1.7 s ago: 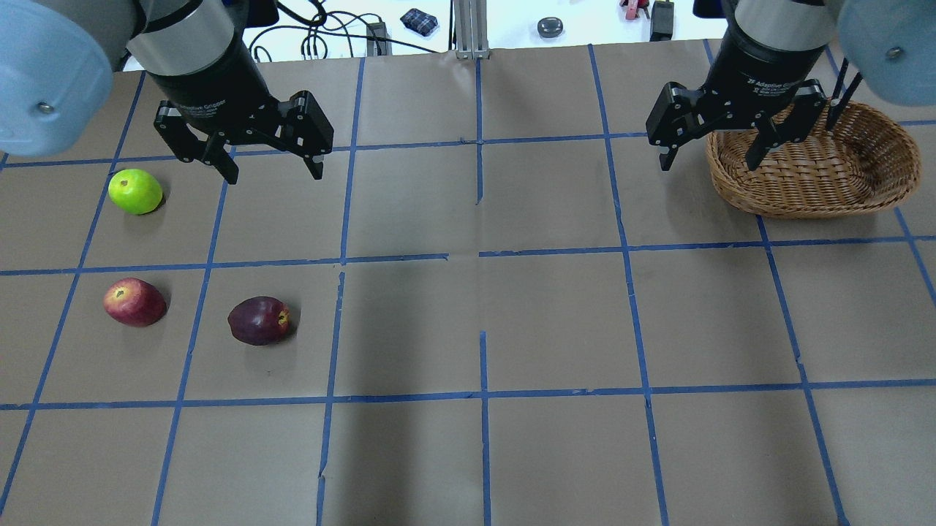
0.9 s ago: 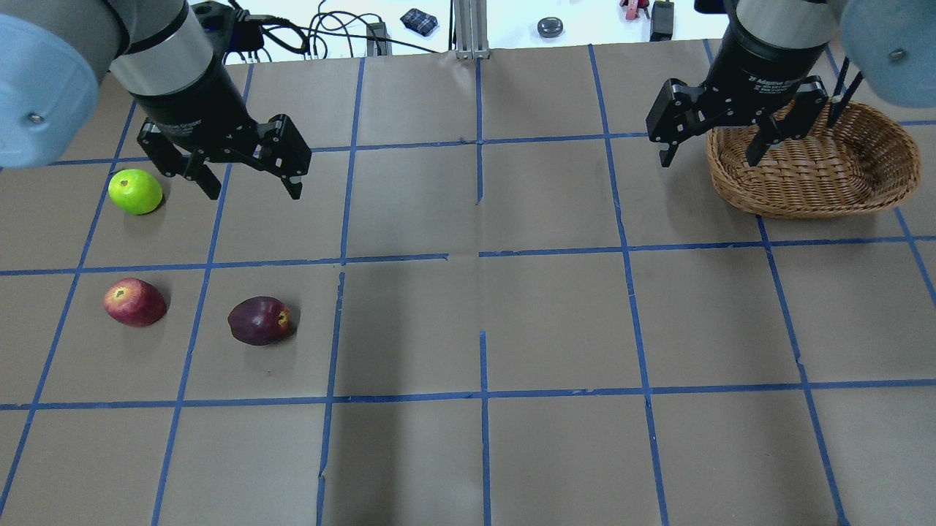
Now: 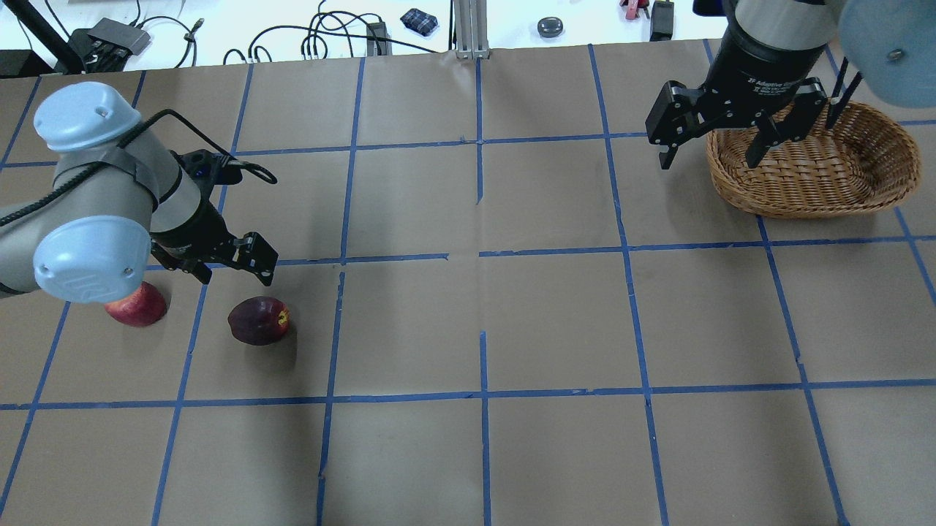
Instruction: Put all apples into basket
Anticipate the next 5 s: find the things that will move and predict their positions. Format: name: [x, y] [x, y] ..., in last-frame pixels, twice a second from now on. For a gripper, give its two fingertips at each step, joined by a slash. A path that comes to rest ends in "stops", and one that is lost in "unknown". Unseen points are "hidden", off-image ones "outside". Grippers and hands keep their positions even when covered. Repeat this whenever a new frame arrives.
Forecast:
dark purple apple: [260, 320] [257, 322] [254, 324] [251, 323] [287, 290] [392, 263] [464, 259] stops
robot's left gripper: [215, 281]/[270, 283] [226, 296]/[278, 297] [232, 319]/[282, 320] [230, 327]/[277, 328] [257, 296]/[305, 285] [395, 269]/[440, 247] [451, 273]/[493, 249] [430, 251]/[474, 221] [302, 235]/[354, 218] [144, 256]/[200, 259] [94, 276]/[141, 287]
robot's right gripper: [666, 164]/[745, 163] [666, 164]/[746, 163] [665, 169]/[744, 168] [665, 172]/[744, 171] [669, 172]/[748, 170] [665, 171]/[743, 169] [657, 176]/[731, 174] [651, 174]/[721, 171] [614, 169]/[680, 167] [516, 204]/[575, 193] [468, 241]/[521, 225]

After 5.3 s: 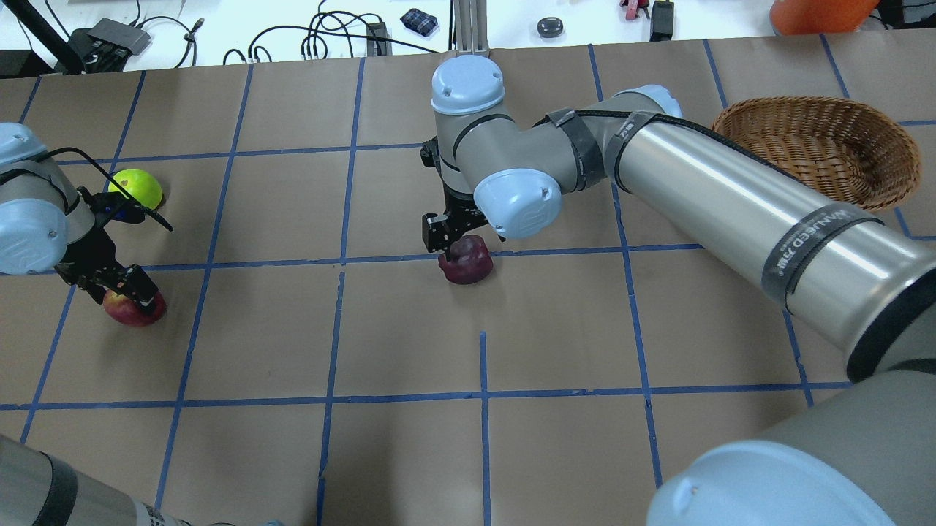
dark purple apple: [465, 259] [466, 259] [469, 263] [475, 258] [497, 226] [623, 165] [733, 121] [787, 125] [841, 129] [873, 134] [868, 140]
red apple: [135, 302] [143, 299] [169, 271] [268, 252] [340, 250] [416, 248] [472, 246] [468, 243] [464, 240] stops
robot's left gripper: [105, 299]/[150, 309] [122, 309]/[161, 317] [154, 285]/[194, 284] [252, 267]/[295, 254] [325, 267]/[366, 249] [416, 260]/[452, 237] [466, 267]/[499, 244] [435, 253]/[477, 225] [305, 228]/[357, 210] [162, 203]/[219, 202] [87, 194]/[140, 199]
robot's right gripper: [451, 255]/[502, 238] [444, 267]/[492, 249] [446, 274]/[493, 256] [451, 270]/[495, 254] [473, 234]/[519, 221] [577, 161]/[630, 156] [722, 118]/[774, 107] [818, 121]/[856, 99] [854, 137]/[886, 110] [863, 145]/[894, 119] [856, 157]/[890, 130]

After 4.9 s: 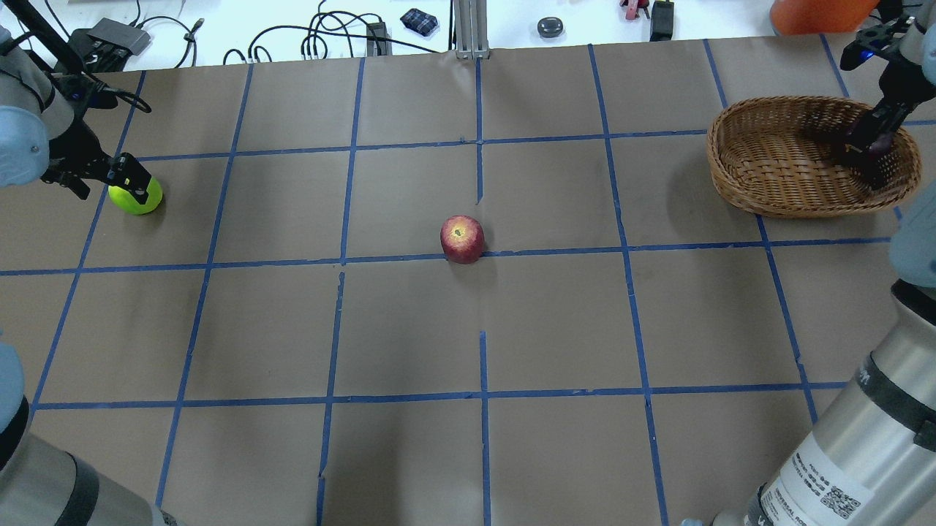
red apple: [462, 238] [462, 238] [462, 238] [462, 238] [462, 238] [462, 238] [462, 238] [478, 223] [590, 159] [744, 118] [784, 142]
green apple: [135, 191] [135, 191] [135, 191] [140, 198] [147, 207] [162, 216] [239, 226] [342, 223] [411, 232] [465, 227] [476, 236]
robot's left gripper: [90, 195]/[144, 199] [94, 187]/[142, 194] [108, 182]/[153, 188] [122, 187]/[161, 192] [119, 195]/[157, 197] [145, 216]/[188, 213] [221, 230]/[269, 220] [323, 227]/[369, 215] [389, 235]/[433, 222] [442, 229]/[487, 217] [451, 233]/[502, 221]
robot's right gripper: [857, 155]/[891, 128] [841, 144]/[878, 121] [692, 120]/[740, 104] [537, 142]/[591, 136] [461, 188]/[514, 186] [437, 226]/[488, 228] [440, 247]/[489, 250] [454, 227]/[495, 230] [572, 161]/[614, 163] [726, 121]/[770, 119] [791, 149]/[833, 145]

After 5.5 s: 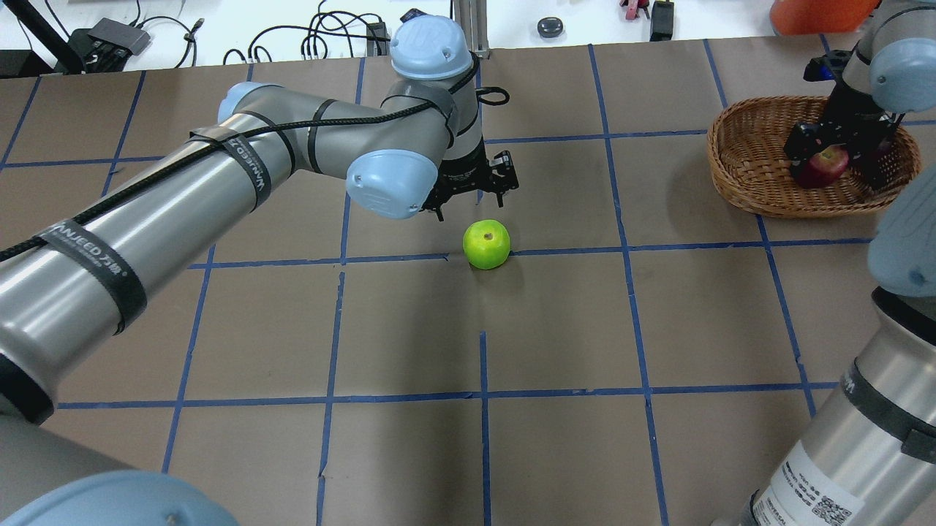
green apple: [487, 244] [487, 244] [487, 244] [487, 244] [487, 245] [488, 247] [489, 249] [491, 238] [543, 179] [694, 138] [787, 141]
robot's left gripper: [442, 215]/[496, 202] [403, 191]/[465, 178] [345, 189]/[416, 178] [311, 187]/[383, 175] [255, 177]/[329, 166] [243, 176]/[318, 164] stops
robot's right gripper: [798, 171]/[840, 166] [798, 151]/[852, 145] [650, 136]/[706, 132] [495, 181]/[549, 181] [466, 219]/[517, 223] [470, 242]/[520, 246] [467, 253]/[517, 257] [468, 248]/[514, 253] [503, 189]/[550, 192] [678, 130]/[728, 128] [765, 148]/[814, 148]

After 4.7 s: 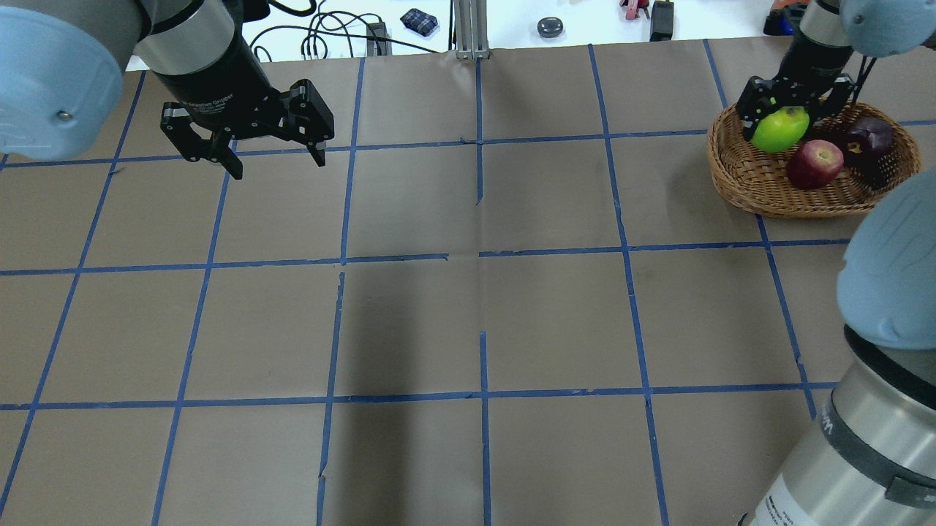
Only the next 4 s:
green apple: [780, 129] [792, 150] [783, 154] [769, 149] [758, 137] stops
robot's right gripper: [746, 136]/[795, 135] [762, 157]/[810, 158] [757, 160]/[805, 161] [756, 146]/[810, 146] [738, 118]/[804, 114] [680, 153]/[757, 150] [655, 213]/[736, 210] [654, 202]/[733, 199] [665, 196]/[743, 193]

